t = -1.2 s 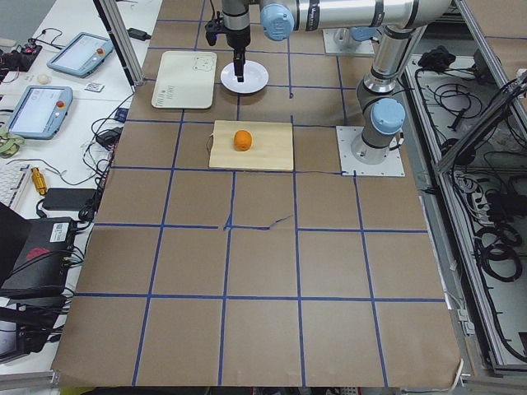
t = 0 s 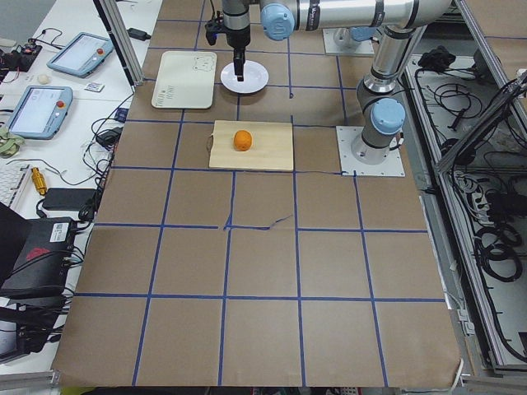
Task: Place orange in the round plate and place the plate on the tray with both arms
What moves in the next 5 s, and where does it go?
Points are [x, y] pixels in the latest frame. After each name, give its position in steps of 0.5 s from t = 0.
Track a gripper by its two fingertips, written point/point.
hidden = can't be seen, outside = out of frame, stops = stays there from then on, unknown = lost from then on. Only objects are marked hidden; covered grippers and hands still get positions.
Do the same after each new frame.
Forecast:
right gripper: [240, 81]/[240, 77] [240, 81]/[240, 77] [240, 81]/[240, 77] [240, 81]/[240, 77] [240, 82]/[240, 77] [239, 97]/[239, 92] [238, 115]/[238, 108] [237, 130]/[237, 122] [238, 138]/[238, 127] [239, 143]/[240, 130] [241, 147]/[242, 133]

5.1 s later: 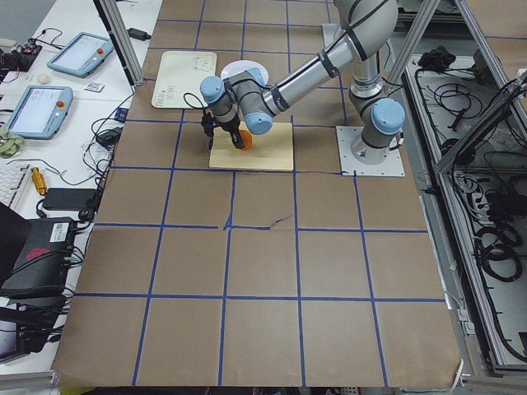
orange: [243, 140] [243, 116] [242, 93] [242, 75] stops
right gripper: [241, 148]/[243, 134] [240, 123]/[242, 110] [239, 99]/[241, 87] [237, 81]/[238, 69] [229, 86]/[230, 73] [221, 91]/[223, 77] [215, 95]/[217, 80] [221, 99]/[223, 84] [227, 104]/[228, 88] [232, 97]/[232, 82] [239, 93]/[238, 79]

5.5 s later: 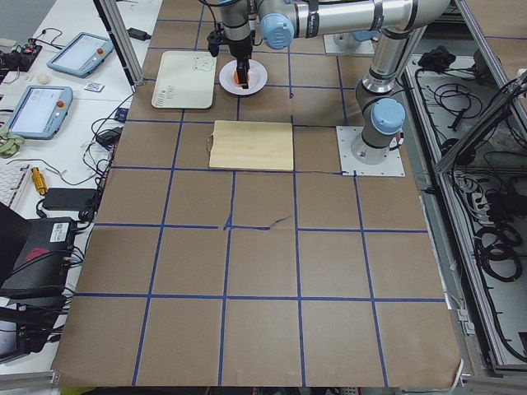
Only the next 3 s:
orange: [241, 77] [222, 71] [202, 65] [185, 70] [175, 73] stops
white round plate: [243, 77] [227, 68] [211, 61] [194, 67] [183, 71] stops
left gripper: [244, 67]/[244, 63] [230, 61]/[230, 57] [215, 56]/[216, 52] [198, 61]/[199, 56] [187, 63]/[188, 58] outside outside

